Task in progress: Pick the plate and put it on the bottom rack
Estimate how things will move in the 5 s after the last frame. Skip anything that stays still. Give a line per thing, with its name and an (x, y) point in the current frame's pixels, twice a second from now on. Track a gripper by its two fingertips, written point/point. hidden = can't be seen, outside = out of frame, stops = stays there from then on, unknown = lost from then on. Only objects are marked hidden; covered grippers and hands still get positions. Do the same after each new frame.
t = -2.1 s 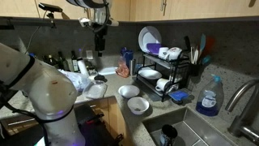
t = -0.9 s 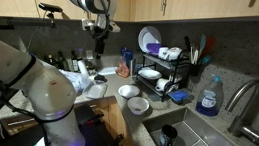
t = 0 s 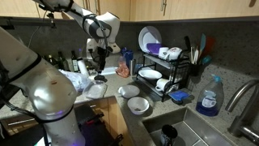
gripper: (100, 73)/(99, 65) (100, 73)/(99, 66) (108, 77)/(109, 69) (111, 80)/(114, 72) (111, 80)/(115, 72) (113, 87)/(119, 80) (114, 92)/(121, 86) (117, 92)/(125, 86) stops

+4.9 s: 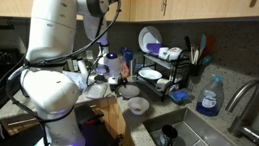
shallow white plate: (129, 91) (129, 91) (129, 91) (132, 90) (132, 86) (130, 83) (127, 80) (126, 74) (129, 69) (131, 66) (131, 67)
gripper: (116, 93)/(125, 88) (117, 94)/(126, 89) (120, 96)/(126, 92) (125, 94)/(126, 93) (124, 90)/(125, 89) (124, 86)/(125, 85) (120, 85)/(121, 84) (120, 79)/(120, 78) (122, 74)/(122, 73) (124, 71)/(125, 70) (125, 72)/(125, 71)

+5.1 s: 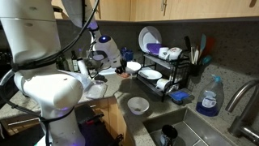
shallow white plate: (132, 67) (135, 68) (140, 69) (145, 69) (147, 70) (148, 70) (149, 71) (150, 72) (150, 70) stops
gripper: (125, 73)/(125, 72) (128, 73)/(129, 72) (134, 74)/(134, 74) (138, 73)/(139, 73) (141, 74)/(141, 73) (143, 74)/(144, 73) (144, 76)/(144, 75) (145, 76)/(145, 75) (144, 73)/(145, 72) (145, 70)/(146, 69) (146, 69)/(146, 69)

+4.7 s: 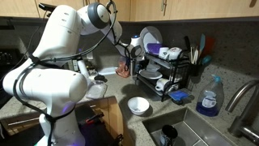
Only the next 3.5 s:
shallow white plate: (151, 68) (151, 69) (152, 71) (151, 73) stops
gripper: (145, 70)/(146, 69) (145, 70)/(146, 69) (146, 75)/(147, 74) (146, 74)/(147, 74) (144, 74)/(144, 74) (144, 75)/(144, 74) (143, 73)/(146, 70) (137, 74)/(143, 68)

